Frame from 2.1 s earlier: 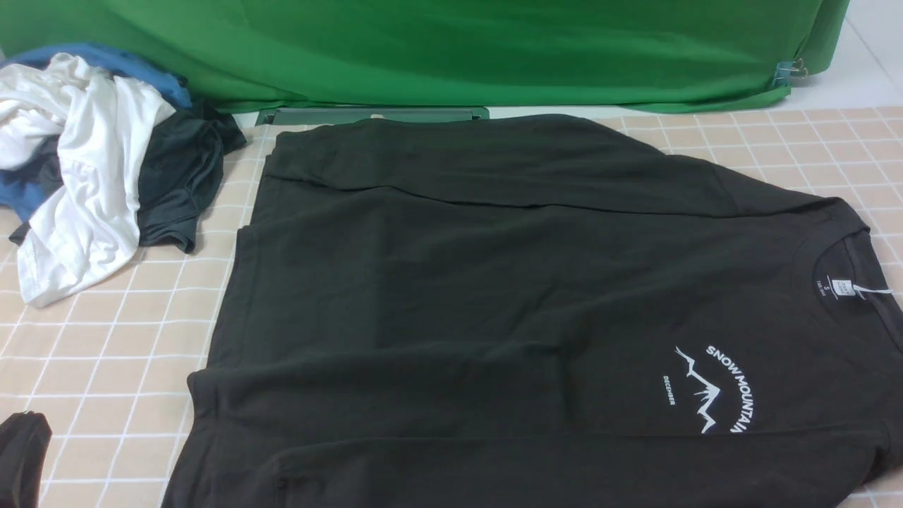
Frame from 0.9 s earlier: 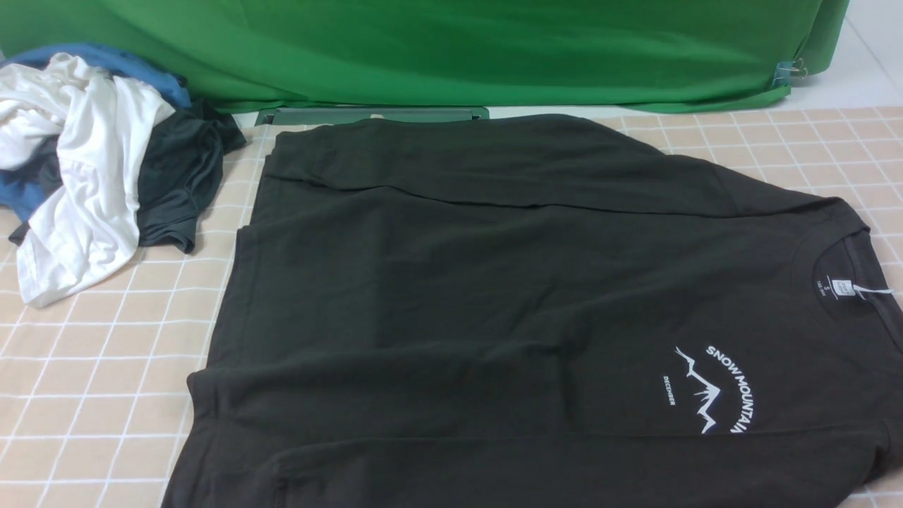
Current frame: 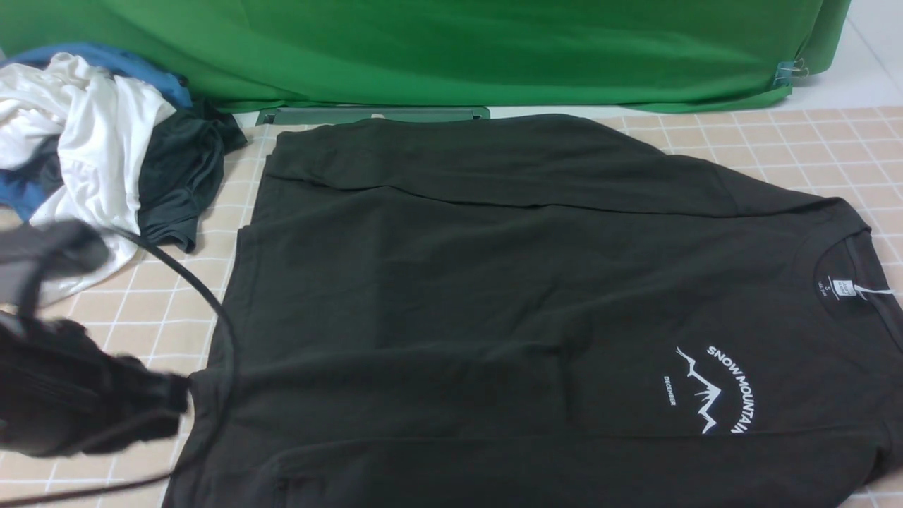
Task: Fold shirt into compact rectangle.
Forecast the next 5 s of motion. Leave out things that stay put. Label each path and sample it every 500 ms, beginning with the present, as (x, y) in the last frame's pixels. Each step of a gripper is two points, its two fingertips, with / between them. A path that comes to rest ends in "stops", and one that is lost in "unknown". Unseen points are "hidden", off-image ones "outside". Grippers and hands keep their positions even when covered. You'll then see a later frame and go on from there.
robot's left gripper: (168, 418)/(170, 418) (212, 455)/(228, 458) (206, 473)/(263, 488) outside (251, 355)/(255, 356) (270, 178)/(274, 179) (288, 170)/(292, 171) (241, 150)/(288, 156) (267, 149)/(307, 145) (284, 161)/(303, 159) (281, 113)/(284, 113)
robot's right gripper: outside outside (899, 289)/outside (898, 288)/outside (900, 280)/outside (901, 272)/outside (899, 274)/outside (890, 294)/(900, 292) stops

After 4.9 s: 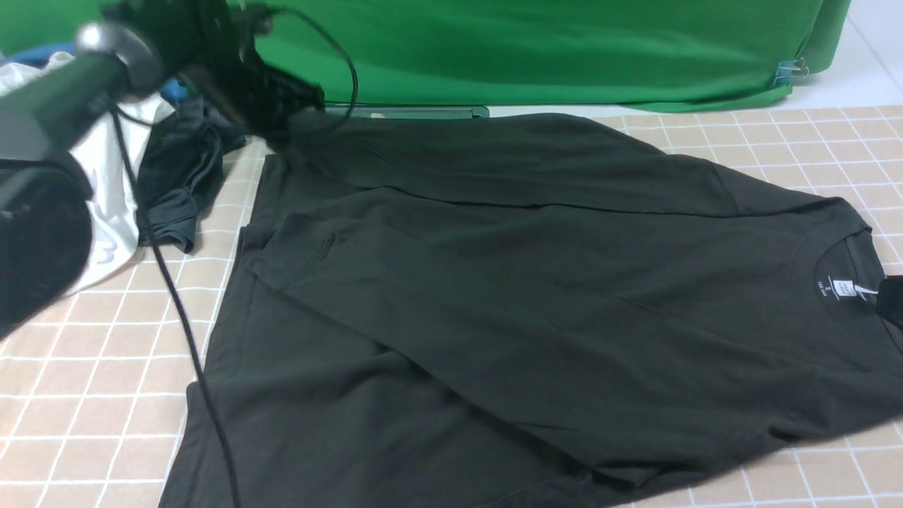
black long-sleeve shirt: (512, 316) (512, 321) (512, 326) (512, 327) (512, 327) (512, 327) (512, 327) (511, 328) (511, 329) (514, 333) (529, 352)
robot's left gripper: (284, 129)/(288, 129) (273, 79)/(277, 79) (233, 215)/(237, 215) (227, 320)/(236, 320) (178, 364)/(236, 365) outside outside outside (163, 503)/(168, 503) outside outside
robot's right gripper: (888, 295)/(900, 293) (887, 295)/(900, 293) (885, 296)/(902, 293) (884, 295)/(902, 292) (877, 322)/(896, 319) (825, 379)/(843, 374) (824, 376)/(841, 372) (764, 443)/(811, 420) (725, 451)/(772, 423) (771, 471)/(774, 469) (828, 499)/(831, 497)

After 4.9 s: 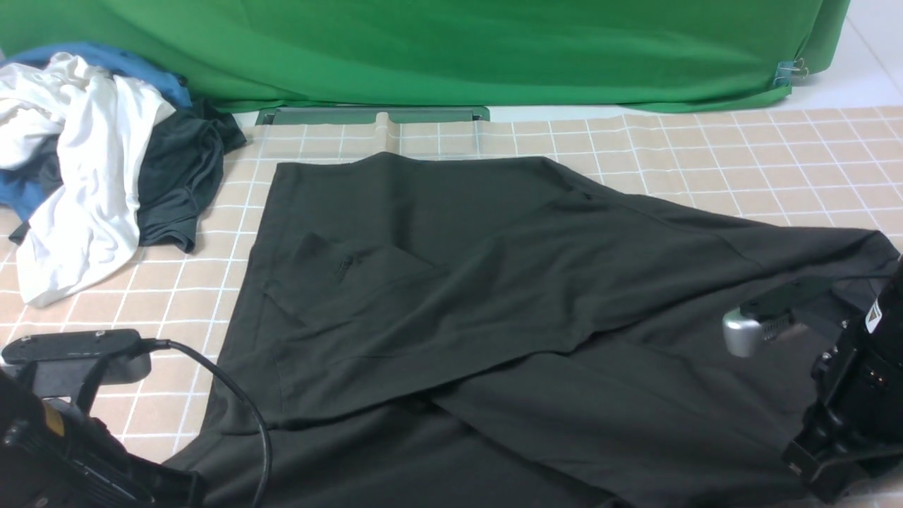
black long-sleeve shirt: (526, 351) (539, 356) (539, 303) (540, 255) (539, 247) stops
robot's left gripper: outside (155, 489)/(160, 489) (211, 244)/(216, 243) (245, 131)/(249, 130) (269, 133)/(272, 132) (272, 119)/(283, 116) (300, 101)/(314, 99) (460, 188)/(461, 188) (458, 144)/(460, 144) (324, 71)/(326, 72) (248, 250)/(250, 250)
robot's right gripper: (821, 489)/(825, 487) (832, 498)/(835, 495) (794, 315)/(798, 313) (774, 207)/(778, 205) (722, 193)/(725, 192) (702, 157)/(711, 154) (730, 113)/(736, 111) (694, 117)/(697, 116) (659, 123)/(662, 122) (646, 96)/(649, 94) (576, 158)/(578, 156)

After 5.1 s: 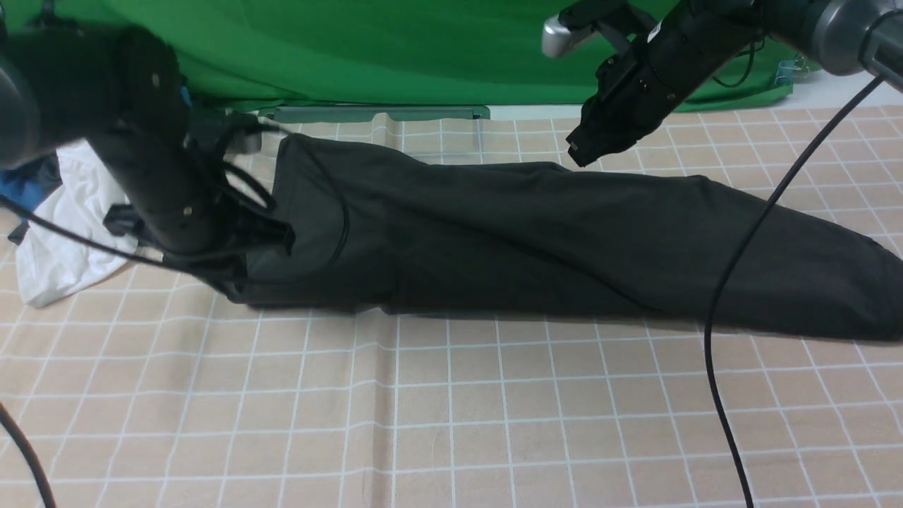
black long-sleeve shirt: (539, 240) (539, 241) (537, 242) (529, 247) (526, 260) (513, 325) (499, 390) (489, 429) (487, 429) (488, 426) (490, 418)
robot's left gripper: (238, 282)/(241, 283) (229, 274)/(297, 279) (279, 296)/(282, 296) (226, 271)/(229, 271) (235, 270)/(239, 270) (178, 278)/(183, 278) outside (35, 486)/(112, 490) (219, 426)/(222, 426) (216, 438)/(218, 438) (218, 429)/(220, 429)
robot's right gripper: (578, 156)/(580, 154) (599, 152)/(601, 151) (728, 161)/(732, 160) (878, 275)/outside (831, 317)/(863, 320) (900, 303)/outside outside outside (658, 313)/(701, 293) (536, 352)/(569, 318) (542, 312)/(545, 308)

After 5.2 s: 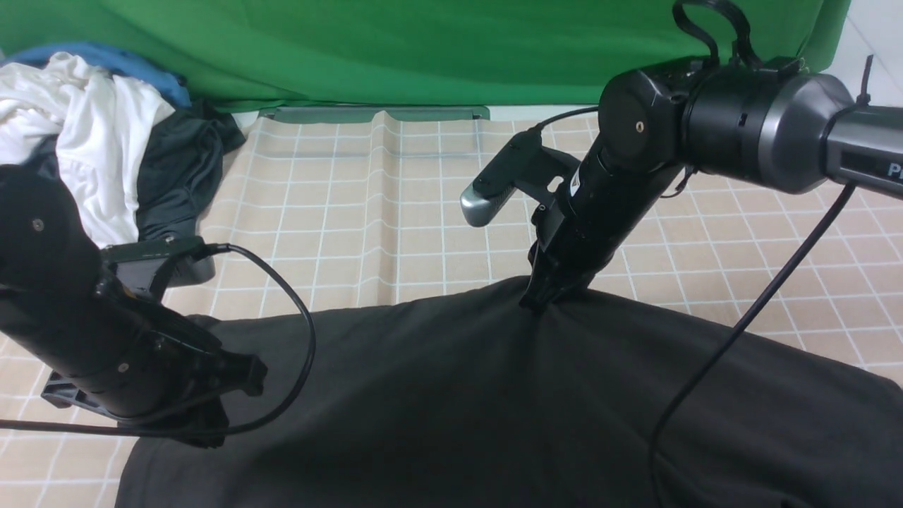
black long-sleeve shirt: (491, 415) (491, 416) (491, 416) (491, 416) (491, 416) (497, 414) (495, 415) (495, 415) (521, 410) (542, 403) (496, 399)
robot's left gripper: (217, 433)/(219, 433) (236, 425)/(238, 425) (317, 468)/(320, 469) (321, 497)/(323, 497) (320, 497)/(322, 498) (320, 498)/(322, 498) (309, 443)/(311, 444) (261, 414)/(263, 415) (251, 417)/(253, 417) (227, 420)/(229, 421) (123, 413)/(126, 413)
robot's right gripper: (541, 290)/(544, 286) (582, 294)/(607, 266) (855, 329)/(875, 323) (891, 399)/outside (898, 405)/outside outside outside (892, 427)/outside outside outside (599, 251)/(614, 248)

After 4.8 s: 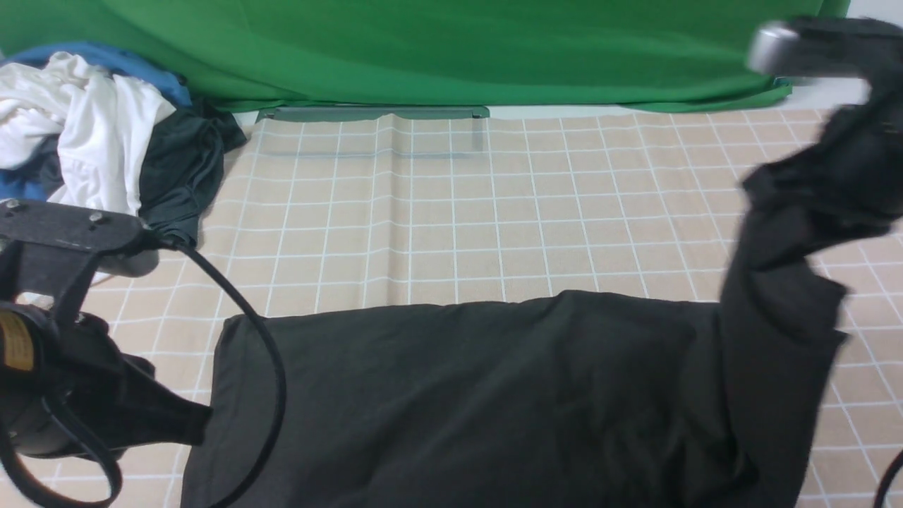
black long-sleeve shirt: (533, 399) (440, 398) (418, 404) (396, 410) (387, 412) (387, 412) (387, 412) (387, 412) (387, 412) (381, 411) (367, 409)
robot's left gripper: (152, 414)/(155, 415) (60, 417)/(63, 418) outside outside outside outside outside stops
robot's right gripper: (750, 253)/(765, 251) (403, 285)/(419, 280) (215, 373)/(232, 365) (164, 415)/(224, 383) (298, 367)/(330, 324) (317, 421)/(335, 366) (338, 412)/(341, 403) (323, 392)/(333, 365) (336, 396)/(339, 385) (332, 356)/(334, 351) (295, 332)/(296, 326)

